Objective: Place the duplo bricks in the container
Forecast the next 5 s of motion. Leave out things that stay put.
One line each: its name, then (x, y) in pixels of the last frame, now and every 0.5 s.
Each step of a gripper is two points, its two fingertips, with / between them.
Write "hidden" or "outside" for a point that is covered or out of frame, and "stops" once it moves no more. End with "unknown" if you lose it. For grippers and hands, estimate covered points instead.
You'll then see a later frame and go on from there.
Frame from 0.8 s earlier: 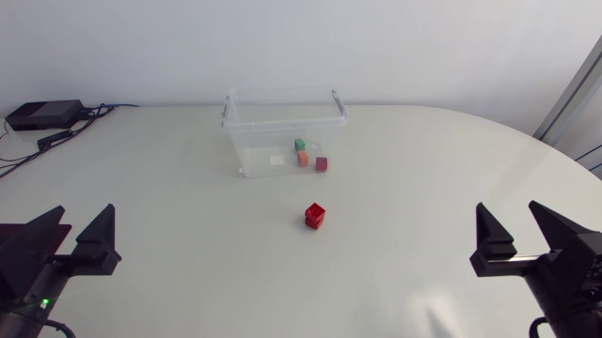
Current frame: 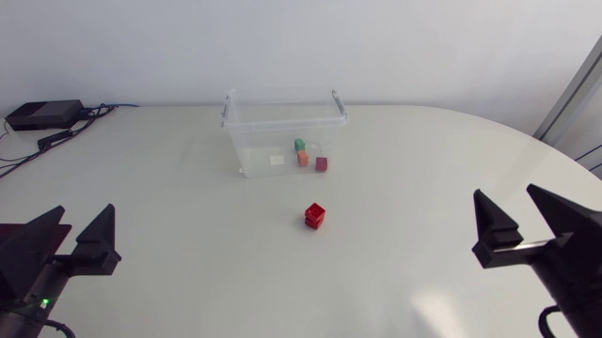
red duplo brick: (315, 212) (315, 212) (315, 212) (315, 212) hidden hidden (320, 128) hidden hidden (309, 148) (309, 148)
orange block: (303, 159) (303, 159) (303, 159) (303, 159) (303, 159) (303, 159) (303, 159) (301, 159) (293, 160) (285, 162) (282, 162)
robot's right gripper: (467, 195)/(523, 190) (394, 170)/(435, 162) (344, 196)/(373, 181) (317, 227)/(341, 205) (307, 230)/(326, 209) (312, 218)/(320, 210) (316, 119)/(326, 112) (308, 102)/(318, 96) (294, 103)/(310, 94) (303, 120)/(335, 101) (306, 199)/(326, 171)

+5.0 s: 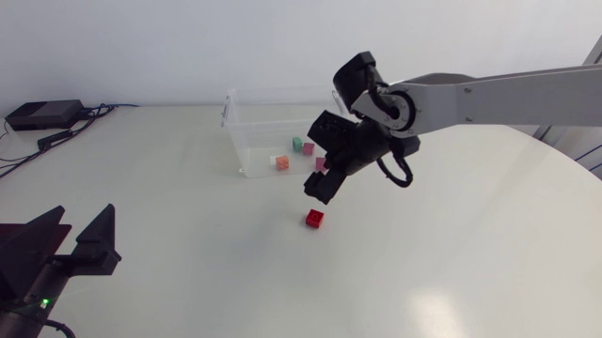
red duplo brick: (314, 219) hidden hidden (314, 209) (311, 163) (304, 84) (294, 123) (287, 153) stops
robot's right gripper: (306, 199)/(326, 171) (304, 227)/(321, 200) (307, 233)/(320, 210) (314, 231)/(319, 221) (313, 157)/(320, 148) (302, 97)/(312, 91) (293, 109)/(310, 99) (343, 65)/(381, 50) (435, 100)/(483, 88) (479, 144)/(536, 137) (485, 183)/(543, 179)

